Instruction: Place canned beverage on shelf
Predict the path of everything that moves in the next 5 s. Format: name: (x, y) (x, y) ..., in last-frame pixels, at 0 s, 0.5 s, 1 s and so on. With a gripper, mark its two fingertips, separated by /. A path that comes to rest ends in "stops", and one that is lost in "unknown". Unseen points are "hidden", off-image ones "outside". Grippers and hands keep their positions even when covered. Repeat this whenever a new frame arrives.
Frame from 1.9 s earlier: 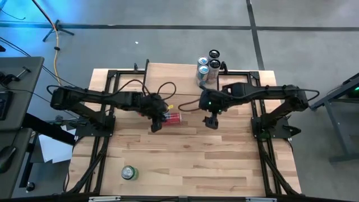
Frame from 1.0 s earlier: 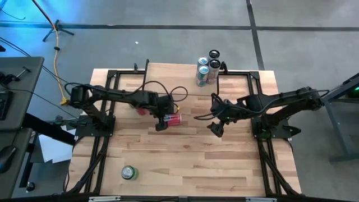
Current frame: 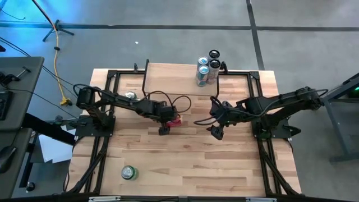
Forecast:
red soda can: (171, 121) (171, 119) (172, 117) (153, 130) (146, 133) (146, 130) (146, 130) (146, 130) (147, 129) (157, 115) (166, 113)
robot's left gripper: (168, 115)/(169, 127) (167, 121)/(168, 127) (165, 114)/(165, 120) (166, 118)/(166, 122) (158, 122)/(158, 126) (141, 123)/(142, 134) (141, 122)/(141, 135) (142, 123)/(143, 135) (143, 125)/(143, 135) (152, 114)/(153, 123) (163, 107)/(164, 116)
robot's right gripper: (207, 129)/(212, 117) (205, 131)/(209, 120) (193, 123)/(196, 110) (187, 112)/(190, 100) (188, 114)/(191, 102) (188, 115)/(192, 102) (189, 115)/(193, 103) (189, 115)/(193, 103) (190, 116)/(193, 103) (189, 116)/(193, 103) (180, 119)/(183, 105)

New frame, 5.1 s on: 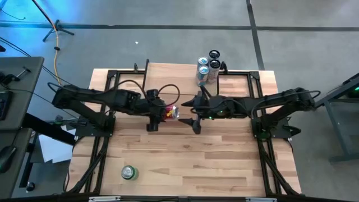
red soda can: (168, 113) (169, 113) (171, 112) (171, 111) (173, 108) (173, 107) (174, 107) (176, 107) (177, 107) (187, 104) (193, 109)
robot's left gripper: (164, 107)/(165, 117) (166, 106)/(166, 116) (167, 106)/(167, 116) (166, 104)/(167, 114) (168, 102)/(168, 112) (170, 101)/(170, 111) (171, 101)/(171, 111) (172, 102)/(172, 113) (167, 100)/(167, 113) (155, 94)/(159, 106) (158, 93)/(161, 100)
robot's right gripper: (179, 119)/(181, 105) (178, 118)/(181, 105) (177, 117)/(180, 103) (177, 115)/(182, 101) (177, 114)/(181, 99) (173, 113)/(178, 100) (171, 113)/(176, 99) (171, 112)/(175, 102) (174, 111)/(178, 101) (185, 108)/(190, 98) (191, 114)/(195, 104)

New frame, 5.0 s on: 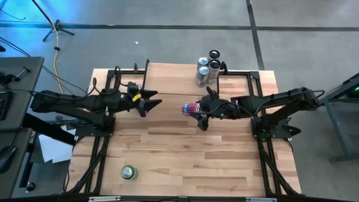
red soda can: (193, 109) (199, 116) (204, 118) (199, 110) (188, 89) (178, 72) (176, 71) (173, 70) (170, 70) (168, 76) (166, 82)
robot's left gripper: (158, 93)/(161, 100) (159, 91)/(162, 98) (159, 90)/(162, 97) (163, 82)/(163, 87) (171, 76)/(165, 80) (176, 70)/(170, 74) (178, 69)/(173, 73) (178, 68)/(174, 71) (174, 63)/(174, 68) (162, 76)/(167, 84) (168, 77)/(175, 83)
robot's right gripper: (191, 114)/(195, 104) (196, 122)/(200, 111) (207, 123)/(211, 112) (200, 106)/(203, 97) (192, 80)/(196, 69) (180, 79)/(185, 68) (174, 81)/(179, 70) (173, 83)/(181, 67) (187, 80)/(196, 64) (187, 104)/(191, 88) (189, 101)/(192, 86)

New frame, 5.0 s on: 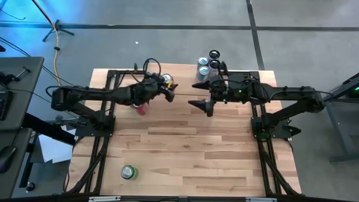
robot's left gripper: (168, 77)/(175, 83) (170, 74)/(176, 80) (169, 74)/(176, 82) (169, 75)/(175, 82) (169, 75)/(175, 83) (167, 73)/(176, 83) (164, 71)/(174, 82) (164, 73)/(174, 84) (159, 72)/(172, 80) (155, 79)/(169, 84) (161, 82)/(176, 85)

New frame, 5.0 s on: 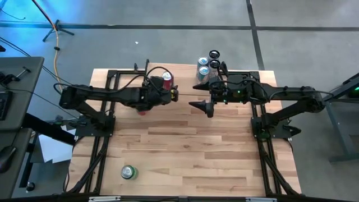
red soda can: (167, 82) (168, 82) (168, 81) (168, 80) (172, 80) (181, 80) (178, 82) (176, 85) (176, 83) stops
robot's left gripper: (161, 82)/(176, 85) (160, 78)/(175, 80) (160, 77)/(174, 79) (162, 76)/(171, 78) (170, 73)/(177, 79) (182, 77)/(186, 84) (180, 77)/(181, 85) (179, 78)/(180, 87) (177, 72)/(179, 82) stops
robot's right gripper: (190, 102)/(193, 88) (190, 103)/(193, 88) (190, 103)/(193, 89) (190, 104)/(193, 90) (190, 106)/(193, 92) (191, 115)/(192, 100) (190, 114)/(191, 99) (190, 112)/(192, 97) stops

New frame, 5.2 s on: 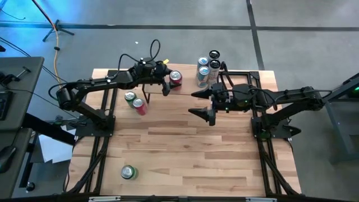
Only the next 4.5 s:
robot's left gripper: (177, 73)/(180, 83) (173, 68)/(178, 80) (169, 64)/(174, 76) (168, 68)/(172, 81) (168, 73)/(174, 80) (164, 76)/(177, 82) (170, 78)/(184, 82) (172, 77)/(186, 80) (171, 77)/(185, 77) (172, 75)/(181, 76)
robot's right gripper: (189, 109)/(191, 95) (189, 109)/(191, 95) (189, 109)/(191, 95) (189, 108)/(192, 94) (189, 108)/(192, 93) (194, 97)/(200, 82) (202, 94)/(209, 78) stops

